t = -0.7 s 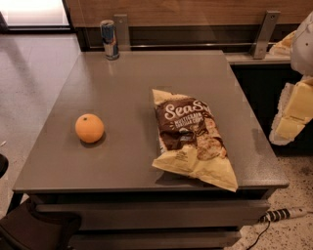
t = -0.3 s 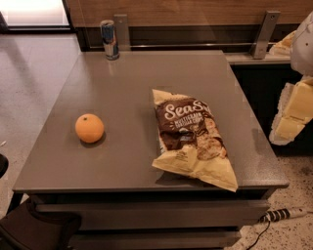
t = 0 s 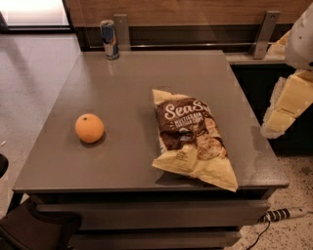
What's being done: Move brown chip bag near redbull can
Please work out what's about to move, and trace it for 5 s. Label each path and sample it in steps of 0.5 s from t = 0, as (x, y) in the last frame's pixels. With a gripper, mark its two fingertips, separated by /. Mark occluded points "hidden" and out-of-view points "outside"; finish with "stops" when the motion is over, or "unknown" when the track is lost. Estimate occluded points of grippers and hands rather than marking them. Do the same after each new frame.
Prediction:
robot gripper: (267, 134)/(268, 51) (222, 115)/(254, 55) (194, 106)/(246, 63) (180, 103)/(242, 69) (177, 101)/(242, 69) (171, 114)/(236, 82) (170, 127)/(234, 91) (174, 137)/(235, 98) (176, 142)/(228, 111) (177, 143)/(219, 123) (178, 143)/(217, 123)

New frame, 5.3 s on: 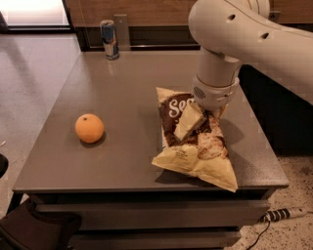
brown chip bag: (193, 135) (198, 126) (213, 101) (217, 65) (205, 39) (182, 18) (171, 13) (168, 16) (163, 18) (149, 15) (147, 21)
robot gripper: (179, 142)/(217, 122) (185, 131)/(221, 112) (202, 103)/(234, 85) (209, 69)/(241, 51) (198, 41)/(231, 25) (177, 17)/(208, 6) (166, 11)/(195, 1) (163, 13)/(191, 3) (159, 15)/(184, 7) (145, 9)/(169, 5) (136, 8)/(166, 5)

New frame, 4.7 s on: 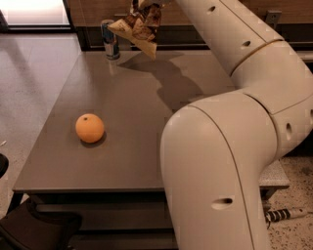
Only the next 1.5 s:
brown chip bag: (144, 14) (149, 25) (155, 36) (158, 43)
robot gripper: (140, 7)/(163, 4) (134, 8)/(168, 5) (128, 9)/(172, 6) (124, 10)/(175, 7)

